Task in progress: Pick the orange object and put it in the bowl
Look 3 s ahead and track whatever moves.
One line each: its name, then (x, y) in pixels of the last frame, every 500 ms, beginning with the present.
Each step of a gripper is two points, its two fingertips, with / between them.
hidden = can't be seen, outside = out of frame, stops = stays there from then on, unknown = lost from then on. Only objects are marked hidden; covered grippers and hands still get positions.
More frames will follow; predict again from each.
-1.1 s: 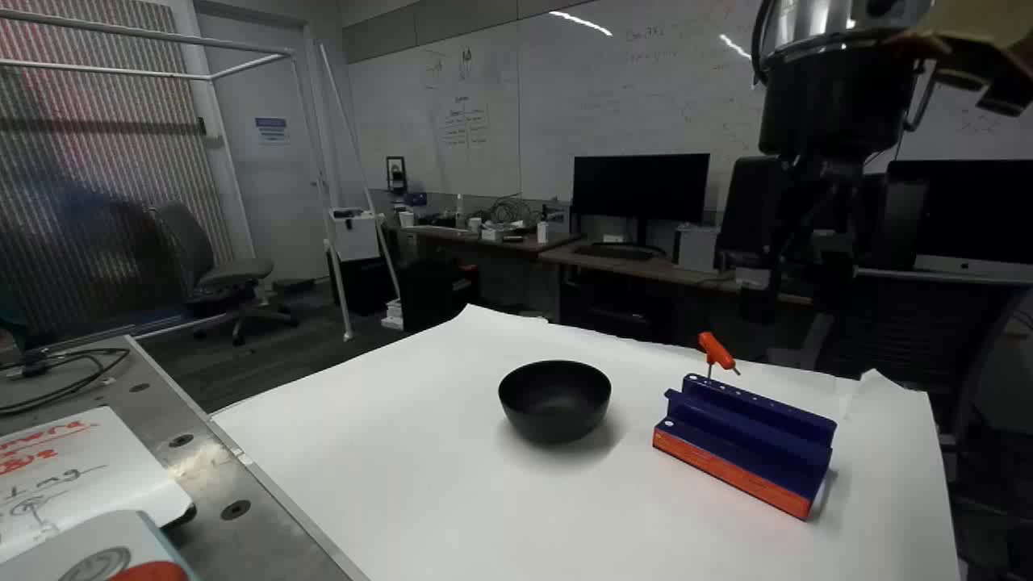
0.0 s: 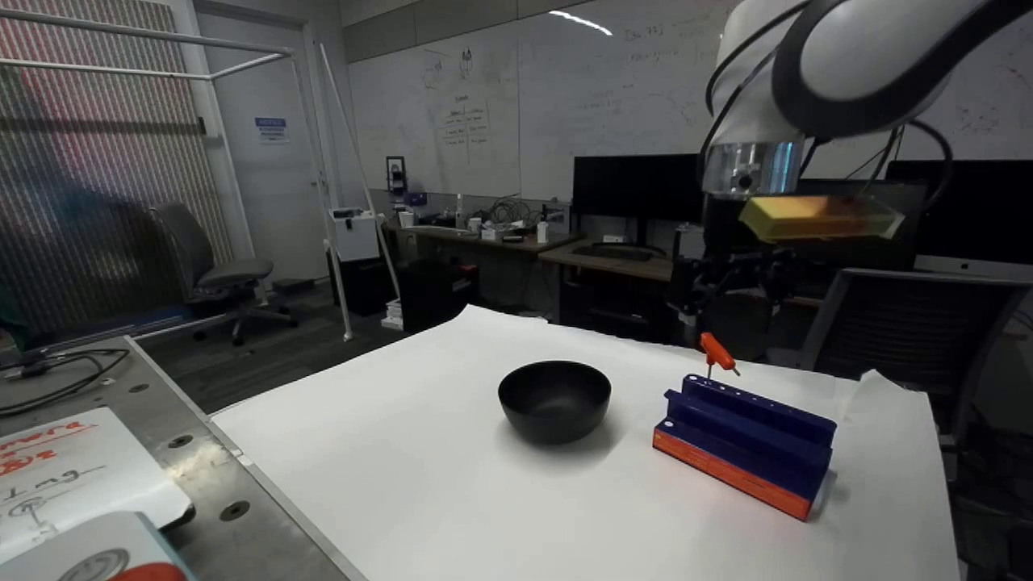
orange T-handle hex key: (717, 353) (717, 353) (724, 344) (731, 333) (693, 280) (612, 316) (584, 363)
black robot gripper: (686, 337)/(765, 347) (677, 357)/(745, 364) (695, 344)/(741, 347) (716, 329)/(738, 328) (687, 269)/(709, 270) (611, 303)/(630, 309) (580, 352)/(601, 358)

